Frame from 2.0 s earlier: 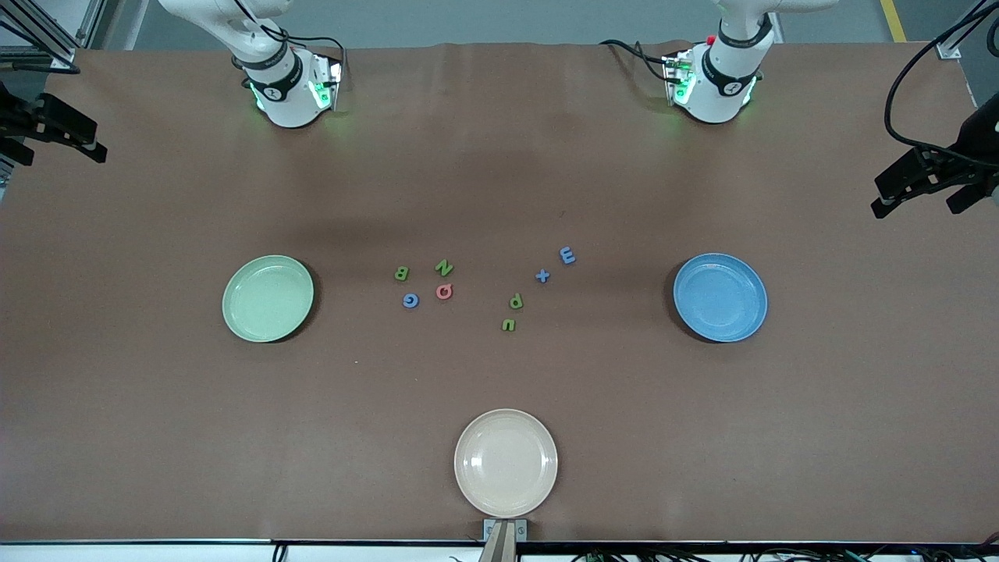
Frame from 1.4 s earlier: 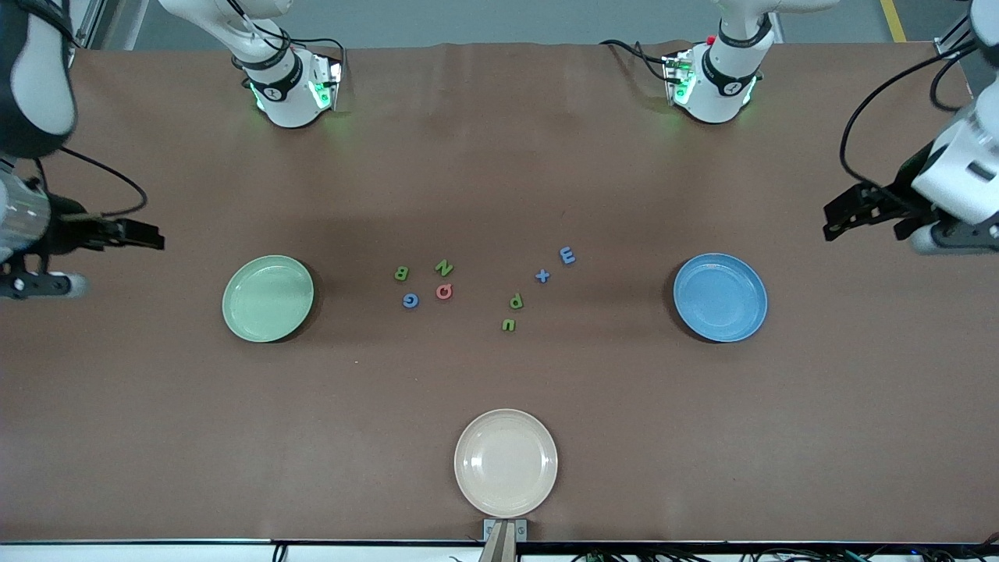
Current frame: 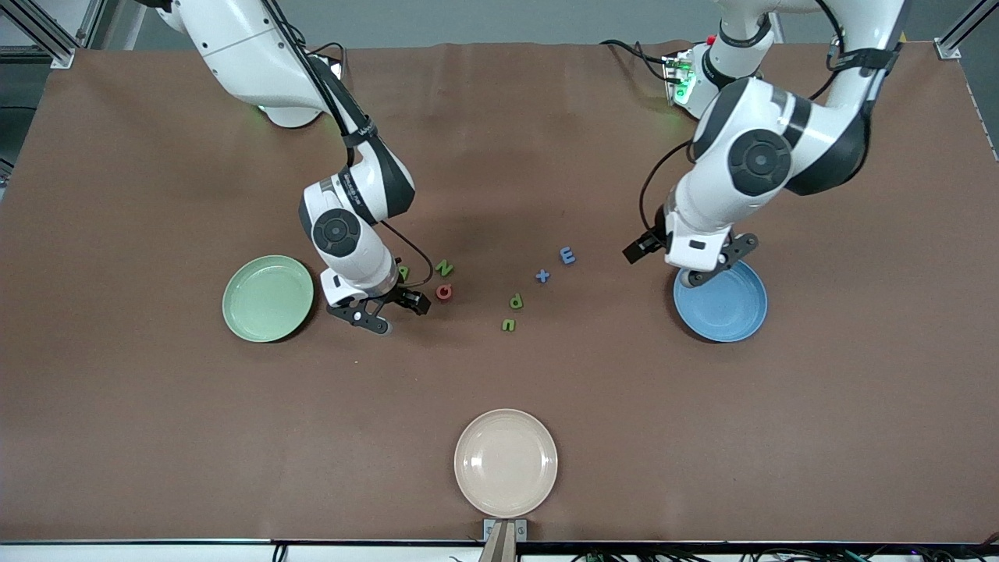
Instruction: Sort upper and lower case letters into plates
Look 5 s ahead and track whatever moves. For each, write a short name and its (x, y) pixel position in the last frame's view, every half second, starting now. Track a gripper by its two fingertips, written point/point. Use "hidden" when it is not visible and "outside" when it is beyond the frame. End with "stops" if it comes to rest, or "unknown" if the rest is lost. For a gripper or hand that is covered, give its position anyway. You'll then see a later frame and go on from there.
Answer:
robot's left gripper: (634, 256)/(672, 230) (595, 244)/(628, 219) (578, 236)/(612, 215) (573, 245)/(606, 227) (564, 258)/(597, 240) (560, 265)/(593, 248) (560, 263)/(591, 247) (558, 267)/(587, 252) (559, 265)/(582, 253) (558, 262)/(575, 253) (559, 259)/(569, 254)
robot's right gripper: (382, 298)/(419, 311) (393, 297)/(425, 308) (400, 302)/(419, 309) (396, 303)/(409, 308) (317, 301)/(332, 305) (265, 295)/(280, 298) (263, 285)/(282, 289) (267, 286)/(305, 295) (353, 277)/(388, 291) (379, 274)/(409, 286) (389, 273)/(409, 281)

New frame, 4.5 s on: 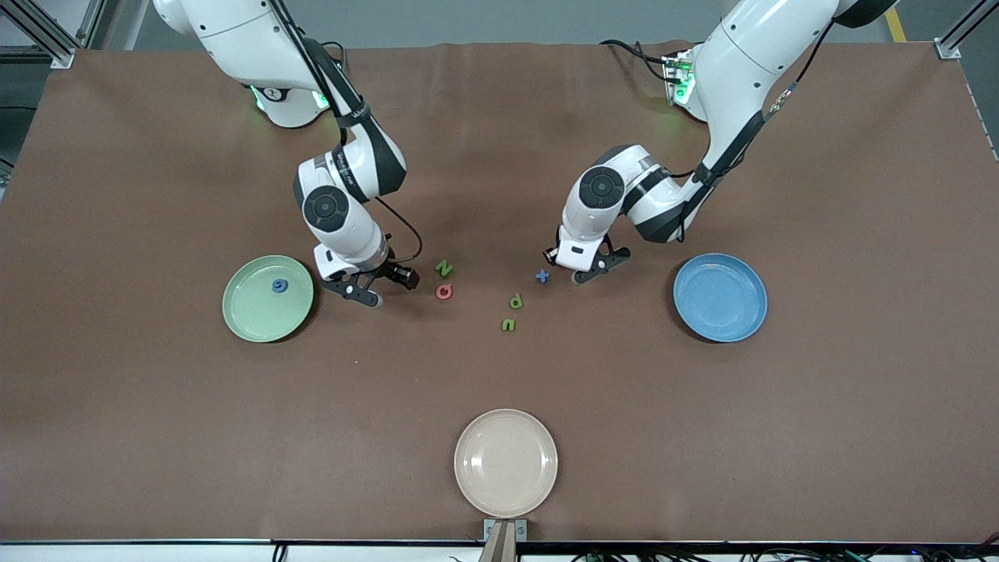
robot's left gripper: (558, 262)/(575, 253) (559, 259)/(569, 254) (567, 262)/(577, 257) (603, 267)/(614, 264) (658, 279)/(670, 277) (699, 289)/(711, 288) (703, 290)/(715, 290) (697, 290)/(709, 289) (692, 293)/(726, 291) (639, 285)/(679, 275) (571, 272)/(609, 259)
robot's right gripper: (379, 274)/(409, 286) (389, 273)/(409, 281) (392, 277)/(402, 281) (344, 285)/(355, 288) (273, 301)/(285, 302) (278, 301)/(290, 302) (273, 297)/(301, 301) (313, 286)/(352, 297) (394, 269)/(430, 283) (423, 257)/(451, 274) (433, 264)/(448, 273)

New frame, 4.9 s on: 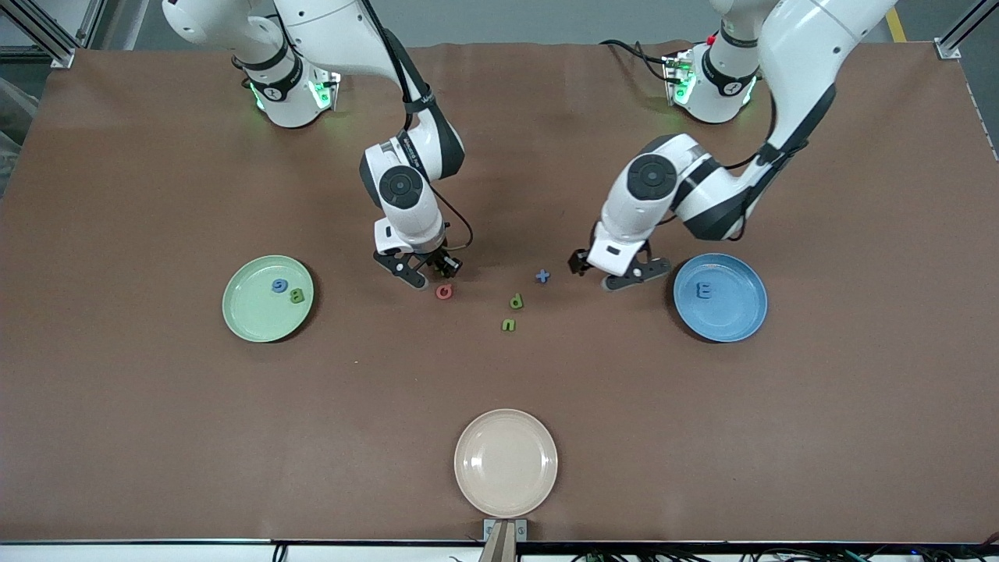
robot's left gripper: (582, 273)/(620, 260) (543, 281)/(580, 268) (530, 278)/(567, 266) (534, 279)/(566, 268) (529, 281)/(557, 272) (529, 281)/(554, 273) (531, 279)/(551, 273) (533, 278)/(546, 274) (535, 280)/(548, 275) (572, 291)/(587, 287) (636, 291)/(651, 290)
robot's right gripper: (431, 262)/(449, 274) (427, 266)/(438, 273) (351, 281)/(364, 285) (264, 284)/(279, 286) (244, 282)/(258, 284) (254, 281)/(268, 283) (256, 282)/(270, 283) (255, 284)/(291, 286) (316, 286)/(353, 296) (379, 279)/(414, 295) (419, 281)/(451, 300)

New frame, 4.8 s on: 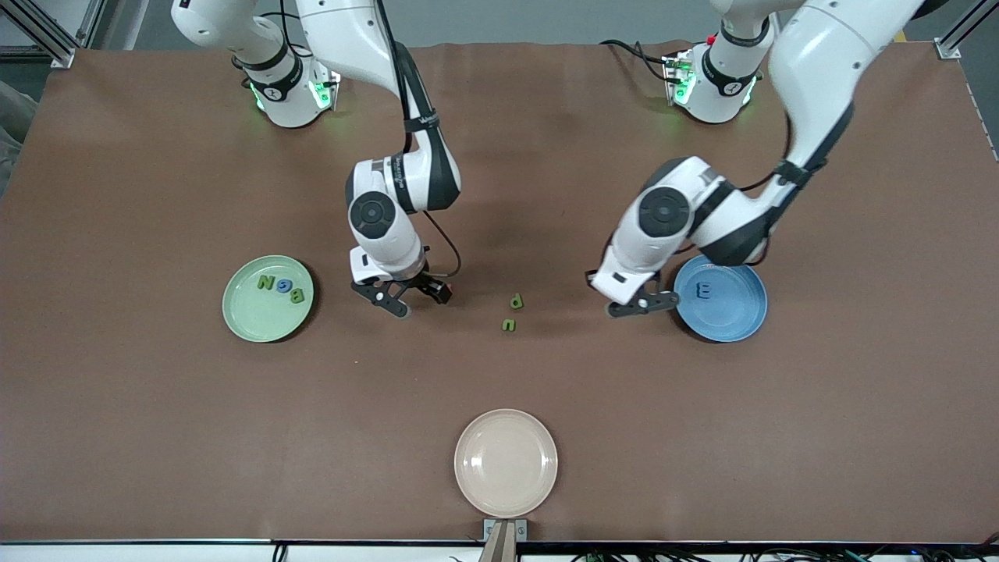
robot's left gripper: (607, 289)/(622, 287) (661, 294)/(677, 294) (707, 299)/(723, 300) (718, 295)/(733, 296) (712, 295)/(727, 297) (715, 297)/(736, 300) (682, 296)/(724, 297) (618, 289)/(661, 284) (571, 289)/(611, 280) (533, 295)/(572, 284) (512, 304)/(549, 291)
robot's right gripper: (407, 280)/(440, 299) (426, 282)/(456, 300) (440, 288)/(454, 296) (427, 287)/(441, 294) (326, 302)/(343, 306) (279, 301)/(295, 303) (260, 304)/(275, 304) (254, 305)/(278, 305) (243, 310)/(282, 311) (213, 304)/(255, 308) (141, 302)/(189, 306)

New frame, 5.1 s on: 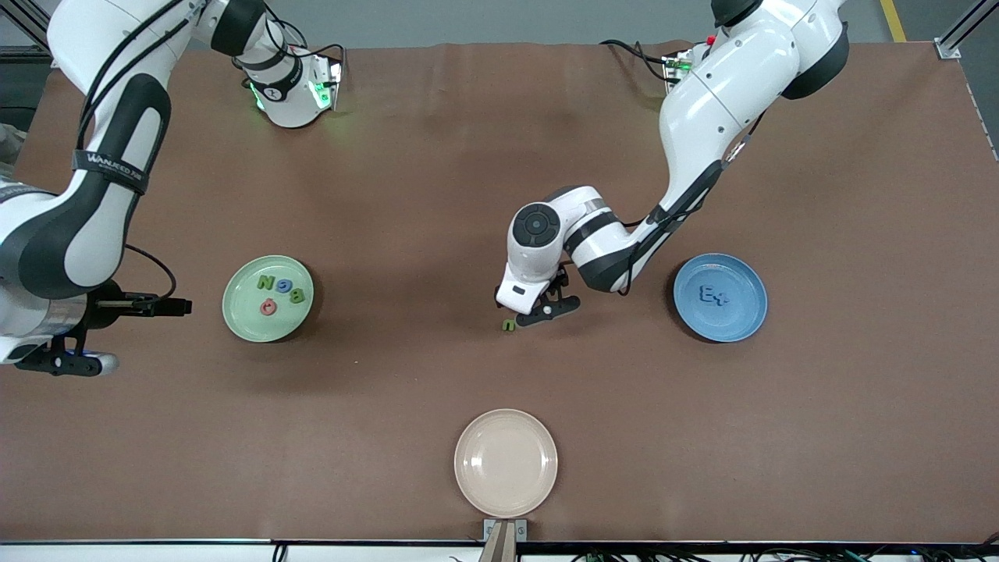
robot's left gripper: (511, 305)/(548, 292) (507, 306)/(544, 294) (508, 305)/(544, 292) (503, 303)/(539, 291) (504, 302)/(536, 292) (506, 303)/(533, 294) (508, 303)/(530, 296) (511, 303)/(528, 297) (515, 302)/(526, 299) (521, 306)/(532, 302) (572, 296)/(585, 292)
robot's right gripper: (139, 303)/(188, 307) (141, 317)/(195, 321) (127, 308)/(185, 312) (111, 280)/(169, 283) (97, 243)/(153, 248) (79, 241)/(139, 244) (46, 239)/(109, 243) (41, 238)/(106, 241) (34, 221)/(98, 226) (30, 216)/(93, 222) (26, 206)/(89, 210)

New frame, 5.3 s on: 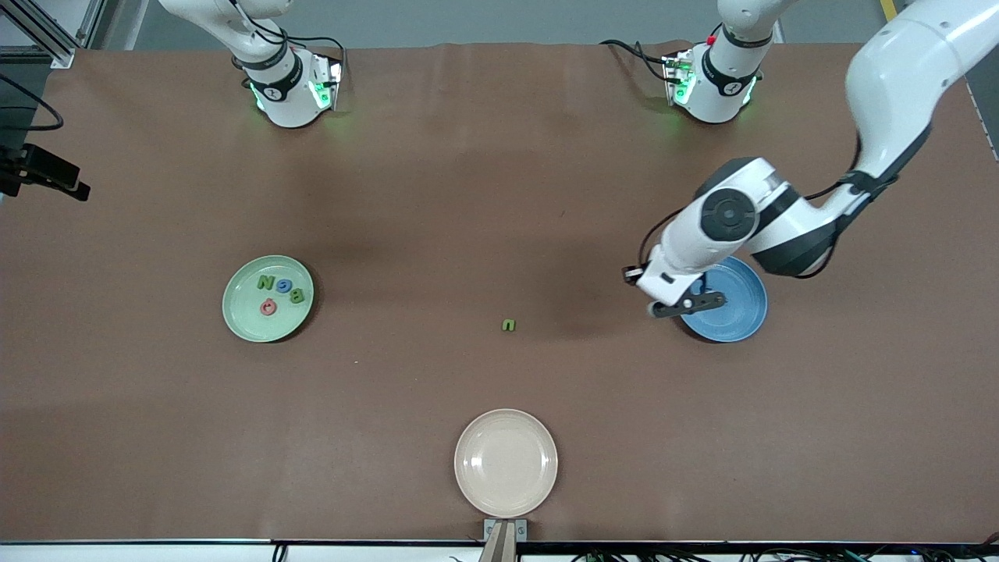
robot's left gripper: (639, 283)/(652, 281) (693, 280)/(707, 280) (715, 293)/(729, 293) (723, 294)/(736, 294) (721, 293)/(742, 294) (687, 290)/(729, 290) (608, 297)/(650, 292) (546, 306)/(589, 300) (511, 308)/(552, 304) (496, 321)/(536, 321) (495, 322)/(531, 323)
robot's right gripper: (20, 190)/(85, 194) (6, 165)/(74, 169) (12, 160)/(79, 164) (13, 157)/(80, 160) (13, 158)/(80, 160) (12, 158)/(79, 160) stops

